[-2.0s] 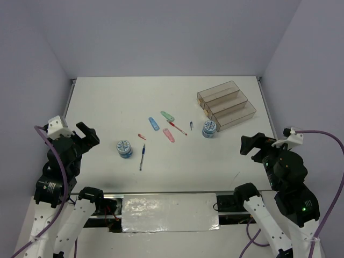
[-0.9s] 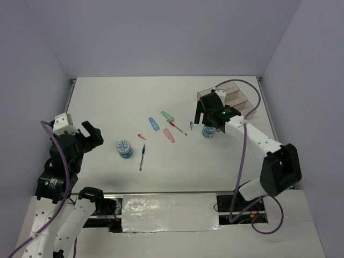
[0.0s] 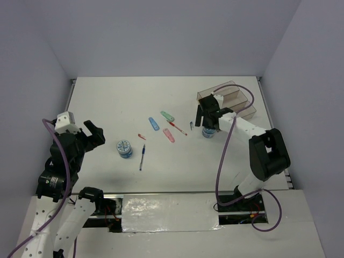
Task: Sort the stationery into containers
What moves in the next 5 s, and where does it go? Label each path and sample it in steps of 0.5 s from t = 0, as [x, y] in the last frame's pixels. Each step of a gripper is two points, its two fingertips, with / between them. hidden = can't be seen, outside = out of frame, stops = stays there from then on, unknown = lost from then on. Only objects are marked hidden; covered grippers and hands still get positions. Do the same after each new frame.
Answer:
blue round jar: [209, 129] [209, 129] [201, 122] [215, 75] [222, 80] [228, 82] [227, 84] [224, 87] stops
robot's left gripper: [82, 135]/[101, 128] [82, 135]/[102, 128] [84, 135]/[103, 128] [84, 134]/[103, 128] [86, 134]/[105, 129] [86, 134]/[106, 129] [87, 134]/[106, 129] [86, 134]/[105, 129] [64, 146]/[82, 132] [59, 148]/[77, 134] [61, 147]/[79, 133]
robot's right gripper: [201, 124]/[218, 127] [204, 125]/[216, 127] [197, 117]/[209, 119] [212, 73]/[224, 75] [218, 77]/[230, 80] [224, 78]/[236, 81] [223, 81]/[234, 84] [216, 77]/[232, 81] [136, 123]/[152, 115] [117, 147]/[131, 135] [119, 152]/[128, 144]

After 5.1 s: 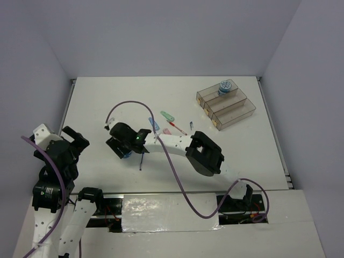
blue round jar: [124, 149] [148, 127] [180, 100] [200, 85] [204, 89] [207, 92] stops
robot's left gripper: [61, 147]/[79, 133] [63, 145]/[81, 132] [74, 138]/[93, 129] [79, 136]/[98, 128] [80, 136]/[99, 129] [81, 136]/[100, 129] [81, 136]/[101, 128] [91, 135]/[110, 130] [93, 134]/[112, 130] stops
robot's right gripper: [118, 153]/[127, 143] [119, 141]/[129, 131] [197, 70]/[210, 70] [196, 84]/[208, 83] [206, 90]/[218, 90] [206, 90]/[217, 90] [207, 77]/[224, 79] [186, 113]/[196, 113] [184, 125]/[192, 125] [187, 124]/[195, 124] [192, 124]/[192, 124]

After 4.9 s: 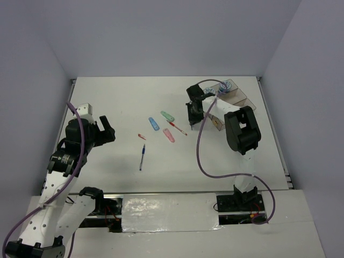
blue pen cap: [192, 126] [191, 128] [194, 124] [198, 119] [196, 124] [191, 130] [185, 133] [182, 136] [180, 138] stops
blue pen: [142, 157] [142, 157] [142, 157] [142, 157] [146, 157] [169, 161] [175, 162] [173, 160] stops
robot's left gripper: [94, 134]/[113, 130] [95, 134]/[114, 130] [121, 148]/[139, 145] [131, 160]/[145, 159] [143, 157]/[143, 157] [170, 160]/[170, 160] [175, 162]/[175, 162] [173, 160]/[173, 160] stops
robot's right gripper: [191, 124]/[192, 124] [191, 125]/[191, 125] [195, 125]/[195, 125] [201, 116]/[201, 116] [197, 121]/[197, 121] [195, 127]/[195, 127] [188, 130]/[188, 130] [186, 133]/[186, 133] [183, 135]/[183, 135] [182, 137]/[182, 137] [183, 134]/[183, 134]

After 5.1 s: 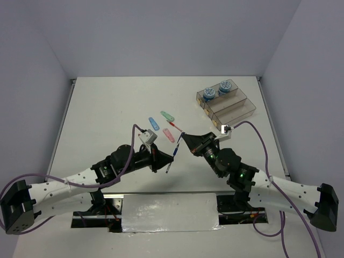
blue pen cap: [180, 138] [180, 138] [178, 140] [175, 142] [173, 142] [172, 141] [170, 140] [172, 137] [174, 142] stops
blue pen: [173, 158] [173, 158] [172, 157] [172, 156] [171, 156] [169, 154] [168, 152] [170, 148] [171, 153] stops
robot's left gripper: [173, 158]/[173, 158] [173, 158]/[173, 158] [172, 157]/[172, 157] [172, 156]/[172, 156] [170, 155]/[170, 155] [168, 156]/[168, 156] [169, 152]/[169, 152] [170, 149]/[170, 149] [172, 154]/[172, 154] stops
robot's right gripper: [183, 134]/[183, 134] [182, 135]/[182, 135] [181, 137]/[181, 137] [178, 140]/[178, 140] [175, 140]/[175, 140] [172, 141]/[172, 141] [171, 147]/[171, 147] [171, 150]/[178, 144] [165, 136]/[172, 129] [167, 137]/[167, 136] [167, 137]/[167, 136]

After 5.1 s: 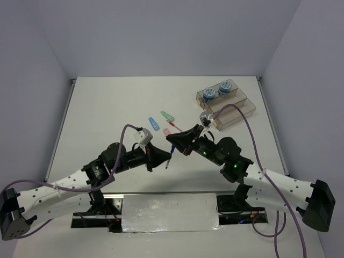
blue pen cap: [174, 144] [174, 144] [174, 145] [172, 145] [170, 145] [170, 138] [174, 123] [215, 93] [229, 88] [233, 96] [236, 102]
blue pen: [171, 154] [170, 154] [169, 155] [168, 155] [166, 154] [166, 148] [171, 134] [208, 102] [221, 96] [224, 102] [228, 106]
robot's left gripper: [170, 154]/[170, 154] [169, 154]/[169, 154] [169, 155]/[169, 155] [167, 154]/[167, 154] [166, 153]/[166, 153] [167, 145]/[167, 145] [169, 136]/[169, 136] [211, 102]/[211, 102] [222, 96]/[222, 96] [214, 93]/[221, 100] [197, 86]/[211, 93]
robot's right gripper: [167, 136]/[167, 136] [167, 137]/[168, 136] [166, 138]/[167, 138] [165, 137]/[166, 137] [164, 138]/[164, 137] [164, 136]/[172, 129] [181, 136]/[187, 128] [230, 132]/[240, 129] [223, 142]/[233, 139] [220, 143]/[231, 139] [211, 140]/[224, 135]

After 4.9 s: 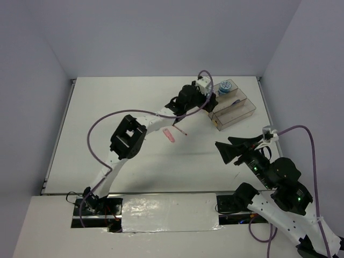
red pen: [177, 127] [177, 127] [177, 127] [177, 127] [177, 128] [179, 131] [188, 133] [187, 137] [185, 139] stops
robot's left gripper: [204, 93]/[217, 101] [117, 103]/[135, 95] [95, 137]/[115, 132] [103, 138]/[122, 136] [103, 138]/[123, 136] [108, 141]/[127, 137] [123, 150]/[137, 139] [132, 144]/[144, 133] [133, 145]/[144, 135] [133, 143]/[142, 134] [139, 138]/[139, 137]
robot's right gripper: [215, 141]/[228, 136] [176, 139]/[189, 131] [172, 124]/[181, 113] [177, 133]/[183, 124] [179, 130]/[179, 129] [181, 133]/[181, 133] [191, 135]/[191, 135] [189, 142]/[189, 142] [188, 144]/[188, 144] stops

